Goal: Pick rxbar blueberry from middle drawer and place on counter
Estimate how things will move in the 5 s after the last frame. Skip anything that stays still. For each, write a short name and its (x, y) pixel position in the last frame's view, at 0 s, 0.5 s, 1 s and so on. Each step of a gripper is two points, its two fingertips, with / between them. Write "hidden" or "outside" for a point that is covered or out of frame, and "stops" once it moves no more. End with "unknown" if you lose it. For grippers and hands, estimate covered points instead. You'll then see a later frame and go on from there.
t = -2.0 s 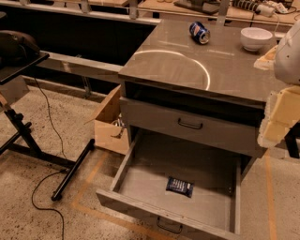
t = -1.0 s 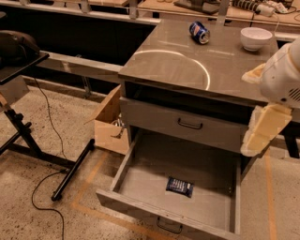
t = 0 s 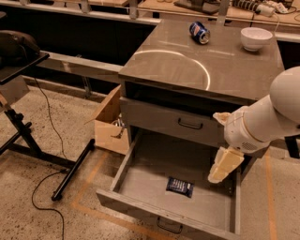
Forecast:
robot gripper: (214, 116)/(211, 180) (214, 116)/(211, 180) (218, 120)/(213, 180) (225, 131)/(219, 187) (225, 142)/(221, 193) (222, 146)/(219, 196) (220, 151)/(217, 200) (214, 157)/(212, 202) (208, 162)/(207, 204) (205, 163)/(203, 204) (201, 166)/(197, 204)

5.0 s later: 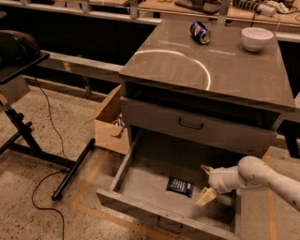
blue rxbar blueberry bar: (180, 187) (180, 187) (180, 187) (180, 187) (180, 187) (182, 186) (185, 182) (202, 176) (218, 174) (226, 170) (227, 158)
robot gripper: (201, 166)/(197, 204) (193, 167)/(188, 203) (186, 167)/(178, 203) (182, 170)/(174, 199) (178, 175)/(173, 192) (179, 176)/(175, 189) (181, 174)/(179, 187) (198, 167)/(195, 181) (213, 164)/(210, 179) (221, 159)/(218, 174) (221, 146)/(218, 163)

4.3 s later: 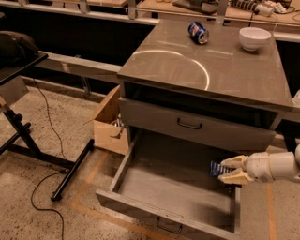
blue rxbar blueberry bar: (226, 173) (227, 162) (227, 150) (226, 133) (223, 107) (220, 85) (213, 71) (208, 59) (205, 55) (200, 61) (196, 66)
robot gripper: (221, 163)/(218, 178) (221, 151)/(218, 166) (221, 138)/(218, 155) (220, 121)/(217, 139) (218, 94)/(215, 113) (215, 72)/(211, 90) (209, 58)/(205, 76) (204, 47)/(200, 63) (202, 44)/(197, 59) (199, 49)/(193, 63) (195, 53)/(188, 67)

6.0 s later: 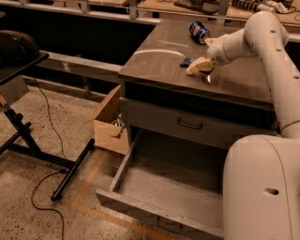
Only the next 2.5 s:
robot gripper: (205, 40)/(187, 72) (205, 40)/(186, 73) (200, 46)/(186, 73) (193, 55)/(187, 69) (199, 46)/(198, 49) (222, 18)/(211, 39)

